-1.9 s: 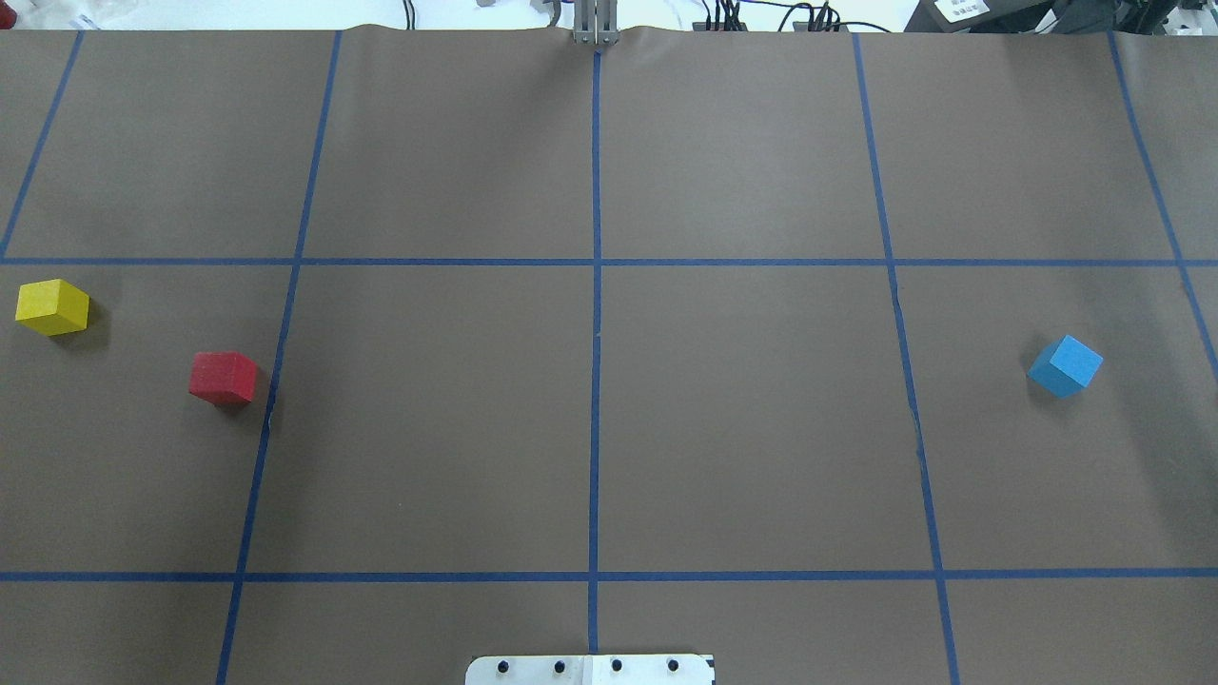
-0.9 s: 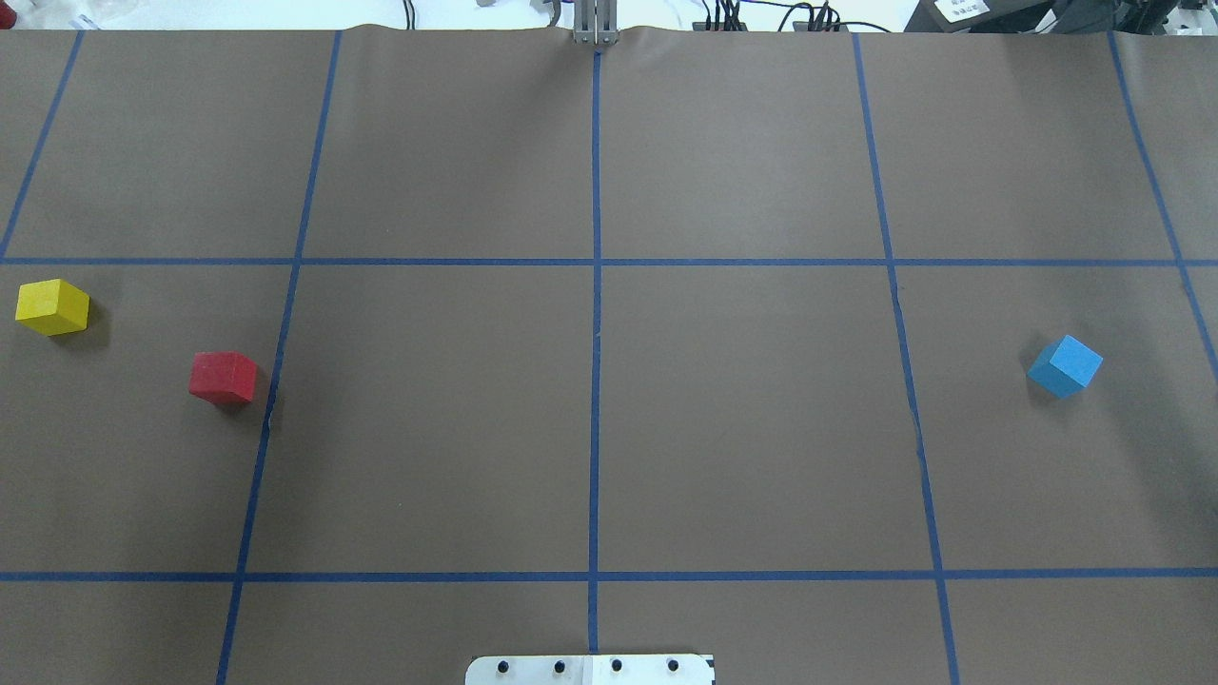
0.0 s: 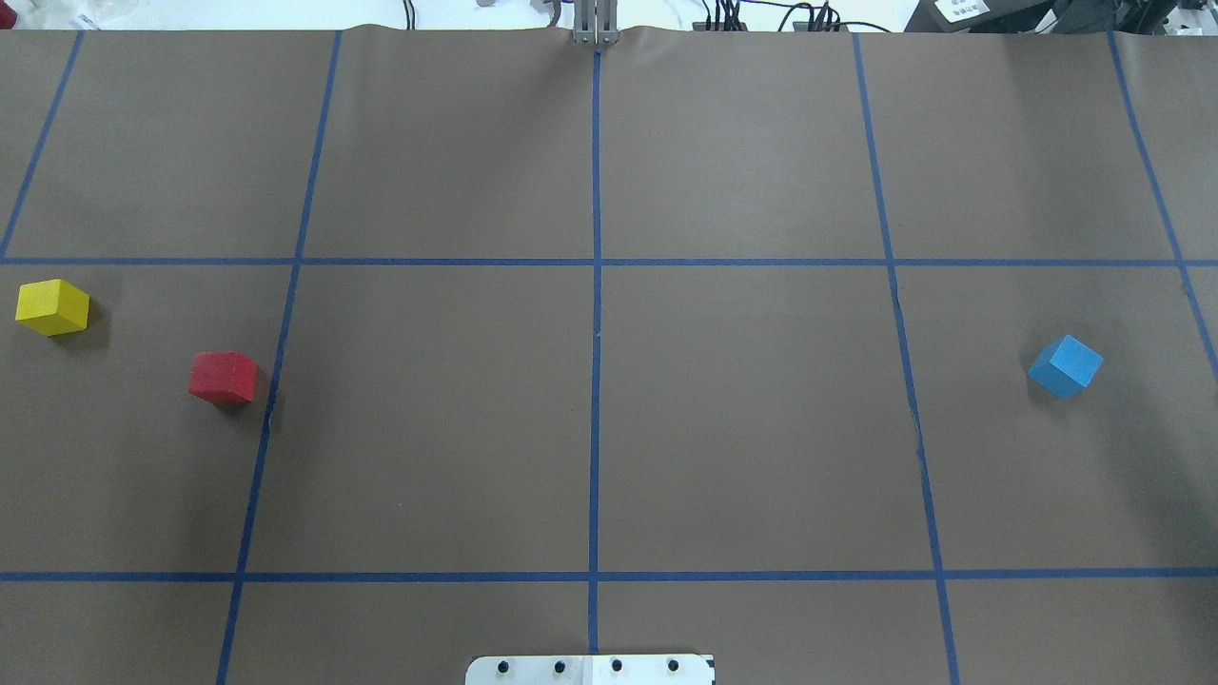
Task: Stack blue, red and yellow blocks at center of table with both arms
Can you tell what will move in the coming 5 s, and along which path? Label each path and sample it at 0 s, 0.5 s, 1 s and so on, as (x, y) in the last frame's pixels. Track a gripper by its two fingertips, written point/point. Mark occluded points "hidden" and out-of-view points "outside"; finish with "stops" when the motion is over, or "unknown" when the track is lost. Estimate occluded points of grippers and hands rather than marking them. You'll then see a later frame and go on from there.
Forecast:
blue block: (1066, 365) (1066, 365) (1066, 365) (1066, 365) (1065, 366) (1047, 362) (927, 321) (766, 305) hidden hidden hidden
robot's right gripper: outside (1158, 307)/outside (1059, 333)/(1132, 364) (1040, 329)/(1110, 358) (1048, 346)/(1119, 374) (1050, 350)/(1094, 366) (956, 318)/(999, 320) (730, 290)/(770, 287) (595, 315)/(636, 311) (579, 340)/(619, 337) (563, 341)/(633, 337)

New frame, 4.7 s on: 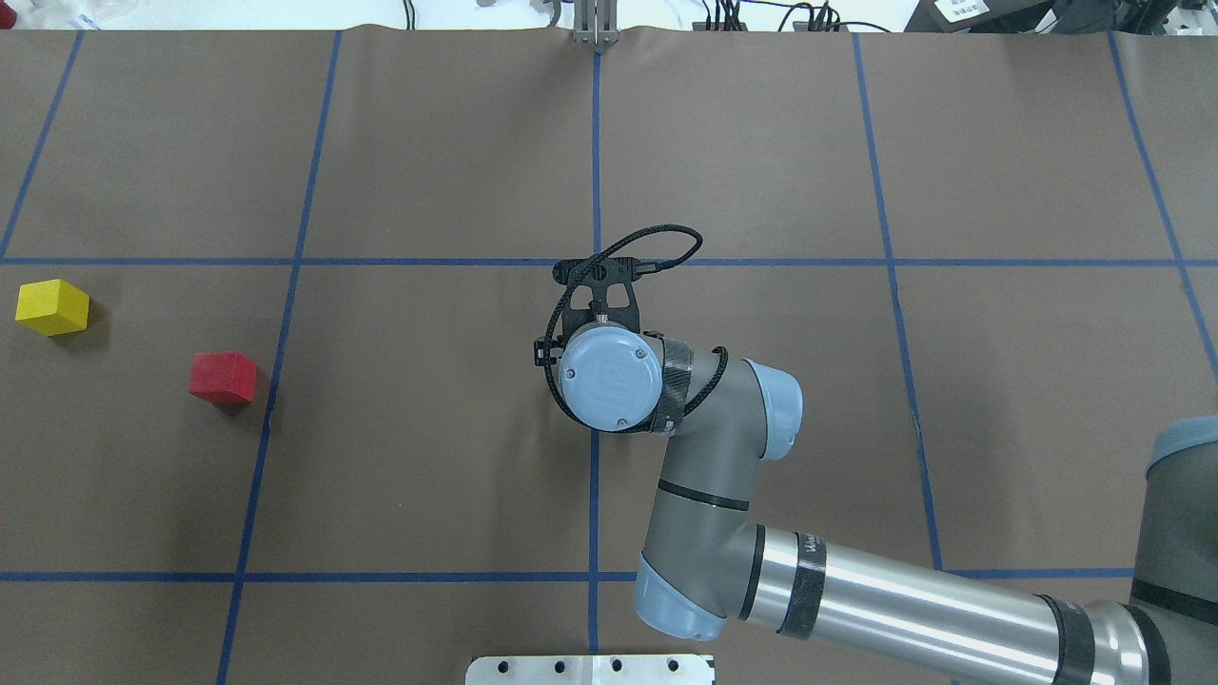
red block: (225, 377) (225, 377) (225, 377) (225, 377) (225, 377) (225, 377) (225, 377) (232, 374) (289, 344) (408, 325) (553, 319)
robot's left gripper: outside outside outside (2, 230)/(62, 246) (140, 323)/(206, 334) (166, 359)/(234, 370) (178, 371)/(244, 384) (205, 376)/(248, 385) (250, 356)/(291, 364) (398, 310)/(444, 318) (557, 317)/(603, 321)
robot's right gripper: (572, 344)/(624, 341) (574, 303)/(647, 300) (733, 115)/(814, 109) (1088, 42)/(1163, 14) outside outside outside outside outside outside outside

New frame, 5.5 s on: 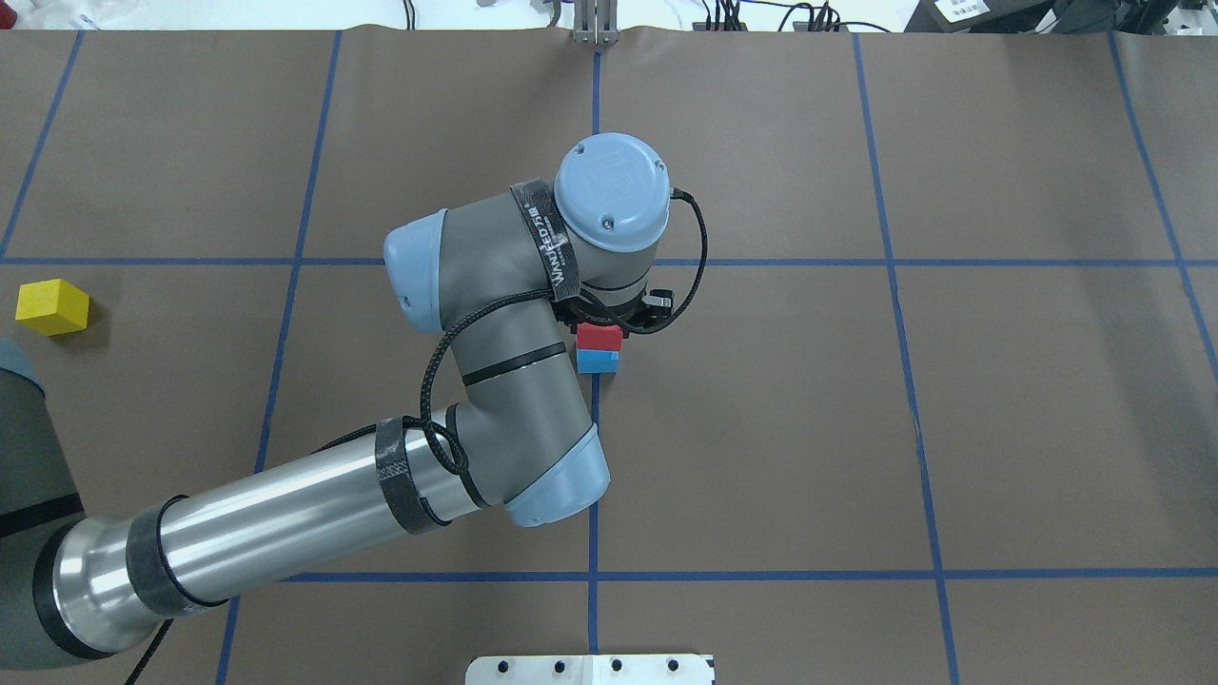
robot's left gripper: (580, 326)/(624, 330) (579, 333)/(623, 337) (581, 333)/(626, 337) (574, 332)/(630, 337) (543, 302)/(618, 312) (318, 250)/(392, 281) (83, 240)/(140, 284) (8, 251)/(37, 303) outside/(3, 324) outside/(21, 298) outside/(9, 253)

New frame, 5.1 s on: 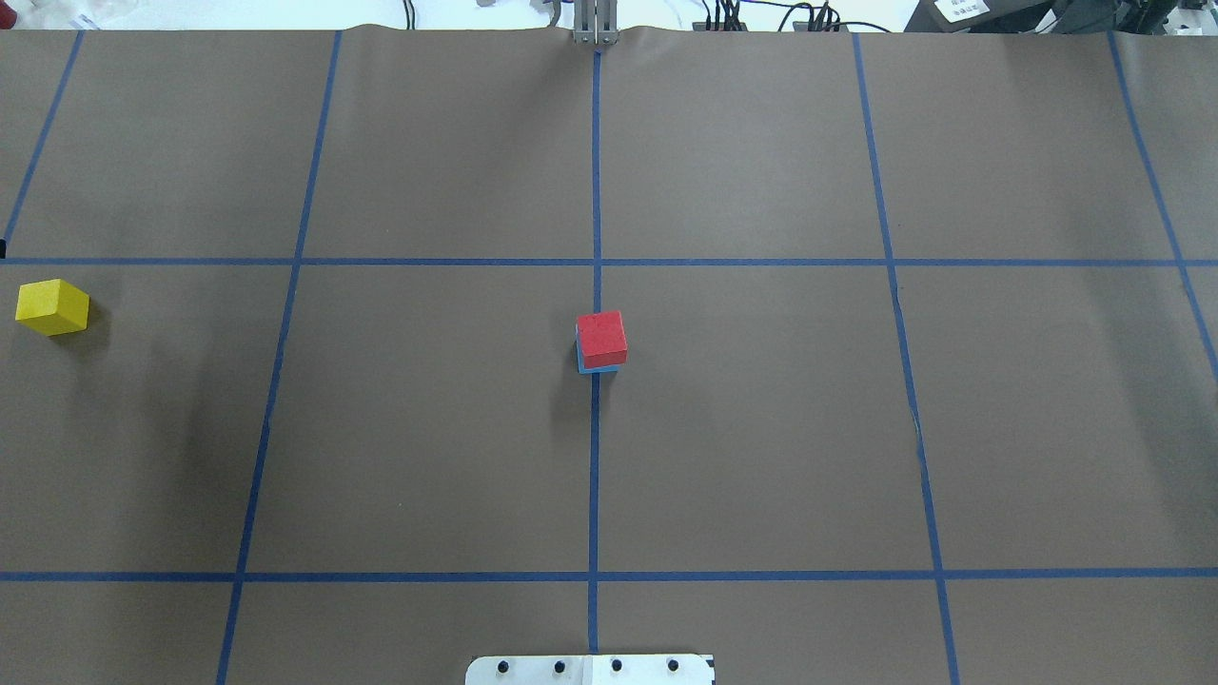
yellow block: (53, 306) (53, 306) (53, 306) (54, 306) (68, 294) (166, 224) (367, 208) (575, 285) (608, 308) stops
robot's left gripper: outside/(5, 251) outside/(43, 282) (4, 302)/(75, 295) (27, 312)/(90, 307) (58, 303)/(97, 304) (150, 222)/(190, 224) (356, 213)/(399, 217) (554, 291)/(599, 291) (592, 317)/(636, 316) (587, 319)/(631, 318) (577, 322)/(630, 317)

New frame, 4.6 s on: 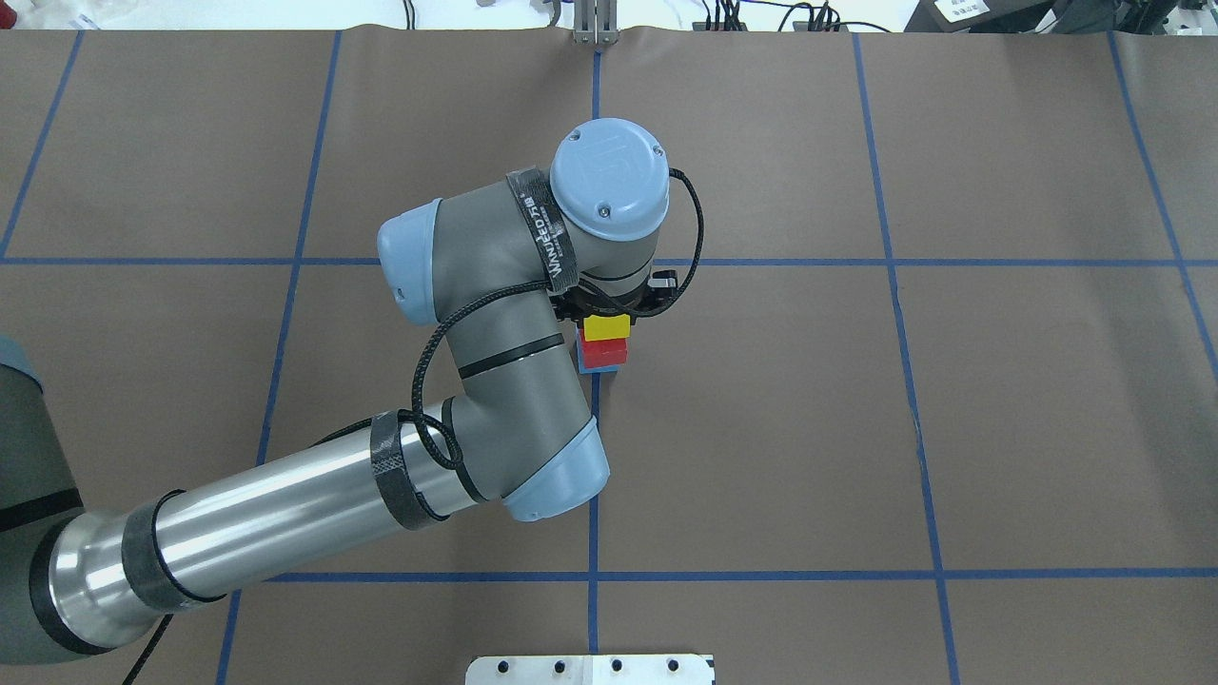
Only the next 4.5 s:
robot's left gripper: (585, 320)/(630, 318) (577, 322)/(630, 317) (564, 318)/(644, 313) (373, 247)/(466, 267) outside/(52, 151) outside outside outside outside outside

